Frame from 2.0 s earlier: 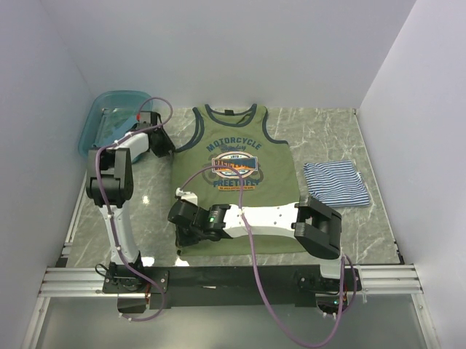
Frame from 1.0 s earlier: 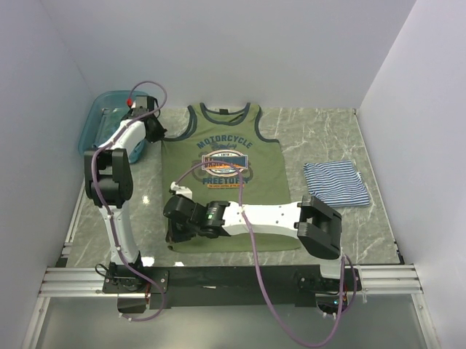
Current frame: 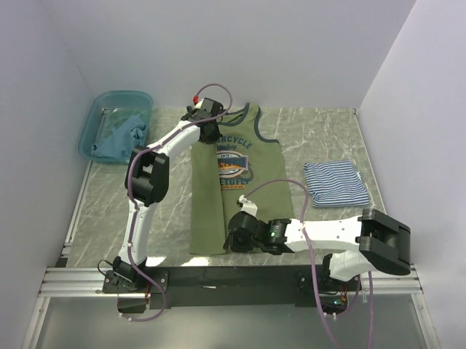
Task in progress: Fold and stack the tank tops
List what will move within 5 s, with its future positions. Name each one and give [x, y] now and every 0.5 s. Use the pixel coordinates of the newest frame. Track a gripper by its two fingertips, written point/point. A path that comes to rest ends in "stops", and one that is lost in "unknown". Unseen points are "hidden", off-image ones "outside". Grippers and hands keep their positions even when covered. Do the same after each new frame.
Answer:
olive green tank top: [240, 185] [240, 185] [241, 185] [241, 185] [232, 187] [222, 188] [218, 189] [219, 190] [220, 190] [221, 190] [226, 192]
robot's left gripper: [215, 140]/[215, 140] [217, 138]/[217, 138] [221, 140]/[225, 139] [210, 140]/[215, 138] [204, 153]/[204, 153] [187, 158]/[190, 156] [178, 141]/[192, 134] [218, 165]/[232, 161] [232, 200]/[246, 198] [248, 218]/[261, 218] [268, 252]/[278, 255]
robot's right gripper: [224, 246]/[224, 246] [229, 248]/[229, 248] [232, 249]/[232, 249] [225, 237]/[234, 237] [210, 243]/[218, 241] [179, 266]/[187, 261] [206, 213]/[219, 211] [263, 154]/[274, 157] [255, 148]/[263, 149] [265, 154]/[265, 154] [278, 166]/[278, 166]

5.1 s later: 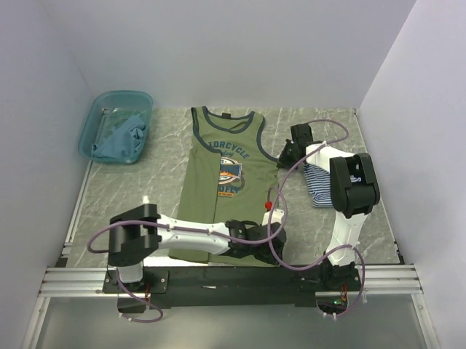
robot's left gripper: [272, 256]/[281, 259] [274, 257]/[283, 260] [275, 260]/[275, 260] [275, 265]/[275, 265] [255, 260]/[255, 260] [227, 257]/[227, 257] [213, 258]/[213, 258] [210, 258]/[210, 258] [199, 245]/[214, 242] [174, 241]/[190, 231] [166, 261]/[185, 250]
robot's right gripper: [278, 166]/[278, 166] [280, 165]/[280, 165] [281, 164]/[281, 164] [285, 161]/[285, 161] [275, 156]/[275, 156] [244, 148]/[244, 148] [232, 149]/[232, 149] [228, 151]/[228, 151] [226, 144]/[236, 146] [243, 208]/[253, 209] [245, 256]/[256, 257]

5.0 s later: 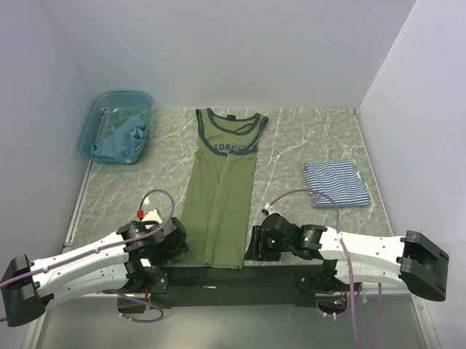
olive green tank top: [221, 190] [221, 190] [222, 190] [226, 194] [228, 199] [228, 182] [227, 174] stops
robot's left gripper: [166, 261]/[185, 250] [169, 262]/[184, 253] [183, 255]/[183, 255] [198, 259]/[198, 259] [201, 268]/[201, 268] [202, 202]/[202, 202] [192, 171]/[208, 162] [194, 193]/[205, 187] [207, 204]/[207, 204] [205, 210]/[205, 210] [205, 210]/[205, 210]
robot's right gripper: [245, 257]/[255, 258] [234, 264]/[245, 265] [239, 265]/[241, 265] [256, 262]/[256, 262] [255, 268]/[255, 268] [254, 213]/[254, 213] [247, 164]/[259, 167] [258, 190]/[271, 192] [253, 172]/[262, 174] [255, 174]/[258, 175] [256, 174]/[256, 174]

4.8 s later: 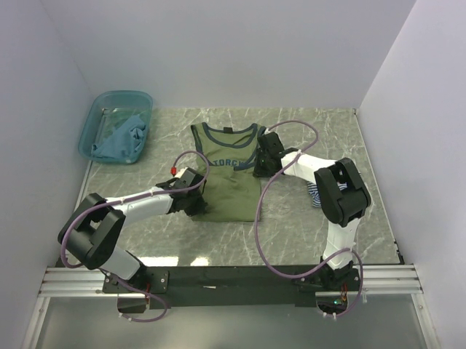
olive green tank top: [227, 174] [227, 174] [227, 174] [227, 174] [227, 174] [227, 174] [227, 174] [227, 174] [227, 174] [227, 179] [231, 206]
robot's left gripper: [205, 210]/[205, 210] [205, 210]/[205, 210] [205, 210]/[205, 210] [203, 203]/[210, 200] [227, 186]/[233, 184] [225, 183]/[231, 180] [208, 181]/[221, 174] [182, 214]/[196, 206] [187, 219]/[198, 213] [194, 220]/[194, 220] [193, 262]/[198, 260]
robot's right gripper: [254, 174]/[257, 175] [257, 172]/[257, 172] [258, 167]/[258, 167] [259, 166]/[268, 168] [248, 206]/[255, 207] [247, 221]/[253, 222] [251, 222]/[262, 225] [251, 220]/[262, 224] [251, 217]/[256, 219] [258, 222]/[258, 222] [267, 268]/[271, 268]

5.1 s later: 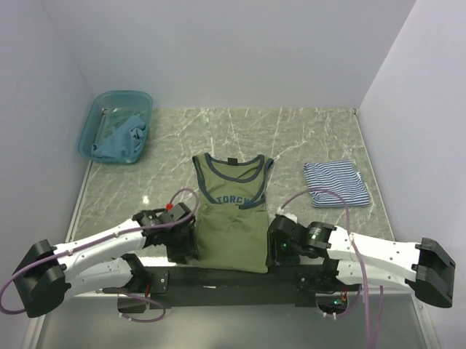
robot's left gripper: [186, 261]/[199, 257] [214, 176]/[219, 174] [254, 158]/[256, 157] [262, 165]/[263, 165] [260, 164]/[261, 163] [256, 161]/[257, 160] [257, 161]/[258, 161] [256, 160]/[257, 160] [254, 159]/[255, 158] [248, 158]/[253, 156] [258, 150]/[263, 148]
robot's right gripper: [267, 263]/[279, 263] [278, 183]/[288, 189] [275, 153]/[282, 158] [276, 159]/[279, 162] [274, 163]/[277, 165] [267, 161]/[271, 163] [269, 160]/[269, 160] [273, 155]/[273, 155] [271, 150]/[271, 150] [277, 151]/[277, 151] [275, 154]/[275, 154]

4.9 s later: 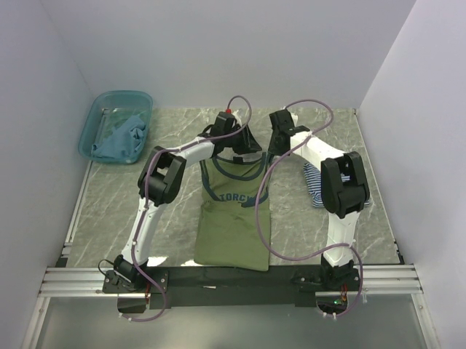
robot's left gripper: [257, 152]/[261, 150] [261, 156]/[265, 155] [252, 160]/[254, 159] [247, 158]/[249, 157] [245, 165]/[245, 165] [237, 157]/[238, 156] [236, 155]/[241, 153] [179, 142]/[183, 138] [190, 161]/[192, 159] [202, 155]/[204, 153] [211, 150]/[211, 149]
robot's right gripper: [275, 153]/[275, 153] [275, 156]/[275, 156] [275, 157]/[275, 157] [274, 156]/[274, 156] [274, 154]/[274, 154] [272, 156]/[277, 157] [266, 160]/[268, 161] [224, 155]/[224, 155] [210, 157]/[210, 158] [208, 157]/[208, 157] [210, 150]/[212, 151]

